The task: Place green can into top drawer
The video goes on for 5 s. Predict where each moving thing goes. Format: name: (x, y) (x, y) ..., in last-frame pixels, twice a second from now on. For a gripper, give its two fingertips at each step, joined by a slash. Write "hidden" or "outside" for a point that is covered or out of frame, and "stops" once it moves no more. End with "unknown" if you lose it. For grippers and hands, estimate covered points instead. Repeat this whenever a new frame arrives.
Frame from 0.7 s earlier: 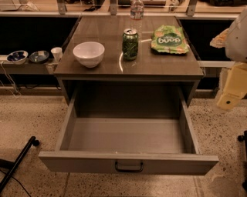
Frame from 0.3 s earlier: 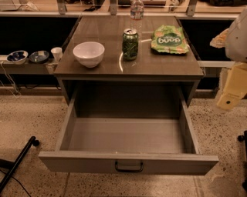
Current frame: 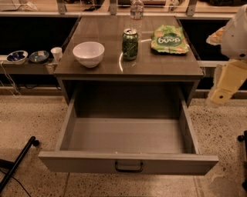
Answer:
green soda can: (130, 44) (130, 44) (130, 44) (130, 44) (130, 44) (133, 44) (139, 44) (146, 44) (161, 69) (173, 96) (170, 100)
robot gripper with yellow fingers: (211, 105)/(207, 41) (181, 78)/(186, 25) (157, 63)/(169, 22) (138, 56)/(151, 28) (127, 51)/(137, 32) (123, 47)/(132, 31) (130, 44)/(137, 29) (137, 41)/(143, 27) (151, 67)/(157, 54) (162, 94)/(167, 82) (159, 98)/(164, 86)

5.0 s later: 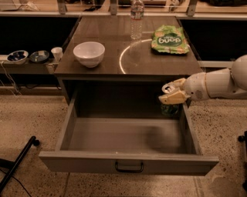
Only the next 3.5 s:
green soda can: (170, 100) (160, 112) (150, 124) (146, 125) (141, 126) (139, 128) (140, 127) (140, 127)
robot gripper with yellow fingers: (159, 98)/(164, 86) (151, 112)/(154, 98) (142, 125)/(144, 110) (138, 127)/(140, 112) (133, 129)/(135, 113) (131, 131)/(132, 114) (131, 134)/(133, 113) (131, 137)/(134, 112)

